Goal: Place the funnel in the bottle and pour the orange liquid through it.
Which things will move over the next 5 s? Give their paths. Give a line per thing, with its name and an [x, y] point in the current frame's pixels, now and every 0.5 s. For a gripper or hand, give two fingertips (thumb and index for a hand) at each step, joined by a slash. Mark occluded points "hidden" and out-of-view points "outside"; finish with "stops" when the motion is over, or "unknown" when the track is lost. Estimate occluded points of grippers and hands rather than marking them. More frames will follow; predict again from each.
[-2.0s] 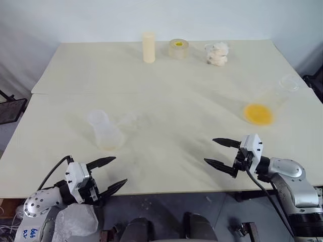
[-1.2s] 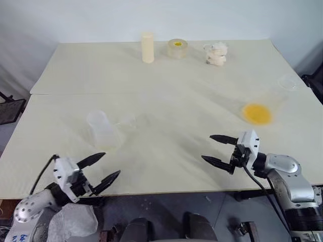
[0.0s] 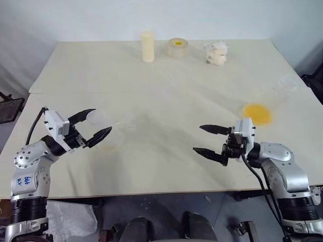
frosted plastic conical bottle: [105, 131] [104, 131] [143, 120] [178, 116] [180, 120] [181, 120] [176, 120] [180, 120] stops
left gripper: [96, 109]/[112, 127] [98, 113]/[109, 124] [143, 104]/[152, 116] [183, 101]/[189, 113] [187, 103]/[195, 123] [166, 103]/[173, 122] [105, 99]/[119, 116] [70, 128]/[87, 143] [112, 107]/[129, 124] [121, 109]/[135, 124] [123, 114]/[134, 125]
right gripper: [199, 127]/[193, 148] [199, 125]/[192, 147] [210, 123]/[201, 144] [221, 123]/[209, 142] [224, 123]/[211, 142] [224, 119]/[211, 139] [218, 120]/[209, 141] [212, 119]/[205, 141] [211, 122]/[204, 143] stops

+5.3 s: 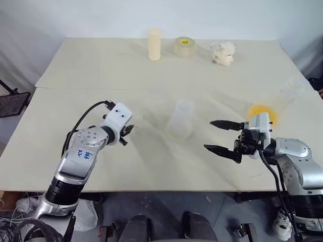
clear funnel: [133, 119] [133, 119] [134, 119] [135, 118] [136, 118] [130, 125] [122, 128] [113, 130] [107, 131] stops
left gripper: [124, 117]/[134, 126] [128, 117]/[138, 123] [130, 114]/[145, 122] [132, 112]/[153, 120] [133, 113]/[153, 119] [124, 122]/[145, 128] [117, 124]/[138, 130] [110, 125]/[126, 130] [109, 126]/[117, 128] [108, 124]/[118, 128] [105, 122]/[123, 129]

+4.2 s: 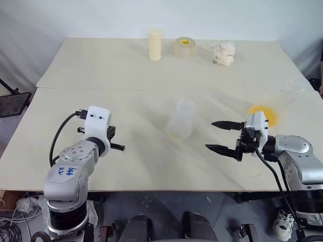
clear funnel: [105, 132] [106, 133] [107, 134] [110, 138] [107, 144] [107, 145] [115, 135] [114, 129] [117, 102] [128, 87] [153, 65]
left gripper: [110, 126]/[115, 127] [107, 123]/[120, 128] [104, 121]/[125, 129] [102, 128]/[132, 141] [89, 144]/[119, 156] [97, 142]/[120, 151] [104, 143]/[112, 145] [107, 133]/[112, 134] [112, 111]/[115, 112] [126, 97]/[128, 98] [150, 81]/[152, 84]
right gripper: [211, 124]/[205, 145] [211, 125]/[205, 146] [210, 126]/[205, 147] [209, 127]/[203, 148] [207, 125]/[203, 147] [207, 126]/[203, 147] [207, 126]/[203, 147] [208, 123]/[203, 144] [209, 118]/[202, 139] [211, 119]/[202, 139] [210, 114]/[201, 135]

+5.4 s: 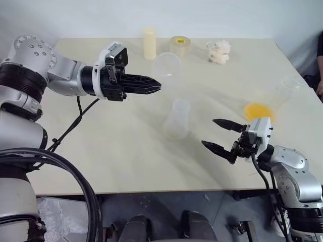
clear funnel: [167, 70] [167, 87] [169, 95] [173, 100] [178, 102] [181, 102] [182, 102] stops
left gripper: [160, 84]/[161, 87] [159, 98]/[160, 100] [161, 103]/[162, 106] [165, 105]/[165, 108] [173, 101]/[167, 111] [177, 93]/[166, 111] [155, 100]/[150, 101] [145, 108]/[141, 94] [147, 120]/[142, 100] [149, 131]/[143, 107] [151, 133]/[145, 109]
right gripper: [212, 120]/[201, 141] [212, 124]/[200, 145] [212, 125]/[199, 145] [212, 125]/[199, 145] [213, 121]/[200, 141] [214, 118]/[200, 139] [221, 113]/[207, 134] [238, 113]/[221, 131] [273, 119]/[249, 131] [308, 126]/[276, 131] [308, 107]/[277, 108]

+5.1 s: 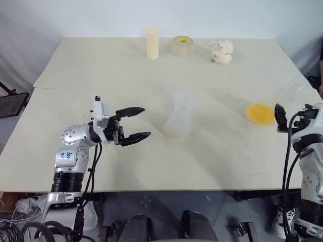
clear funnel: [184, 101] [182, 101] [180, 101] stops
large clear glass flask: [273, 102] [271, 101] [269, 100] [258, 92] [235, 79] [221, 72] [216, 62] [215, 58] [216, 53] [214, 52] [212, 50]
left gripper: [151, 133]/[145, 109] [150, 133]/[144, 109] [150, 132]/[142, 108] [148, 133]/[140, 110] [146, 132]/[138, 110] [146, 132]/[138, 109] [147, 133]/[139, 108] [148, 132]/[141, 107] [149, 130]/[143, 104] stops
right gripper: [306, 104]/[277, 104] [298, 94]/[271, 94] [291, 84]/[267, 82] [276, 71]/[254, 74] [233, 68]/[223, 63] [195, 87]/[204, 62] [186, 84]/[191, 63] [186, 82]/[187, 63] [188, 80]/[187, 62] [186, 80]/[184, 62] [185, 80]/[182, 63]
human hand: [319, 94]/[322, 98] [317, 92]/[321, 97] [316, 93]/[320, 100] [317, 93]/[321, 99] [317, 91]/[321, 98] [316, 90]/[320, 97] [315, 90]/[318, 96] stops

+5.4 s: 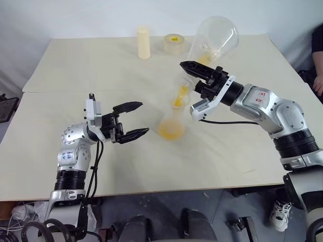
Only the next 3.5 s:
large clear glass flask: [210, 49] [209, 49] [208, 48] [207, 47] [218, 67] [229, 87] [238, 104] [239, 104]
left gripper: [149, 129]/[143, 103] [149, 129]/[143, 103] [149, 129]/[143, 103] [148, 128]/[142, 103] [148, 123]/[140, 101] [148, 119]/[138, 99] [147, 117]/[137, 99] [147, 122]/[137, 103]
right gripper: [184, 80]/[180, 64] [183, 80]/[180, 64] [182, 80]/[178, 65] [182, 79]/[178, 63] [209, 79]/[197, 69] [236, 79]/[217, 75] [258, 78]/[233, 80] [266, 40]/[238, 50]

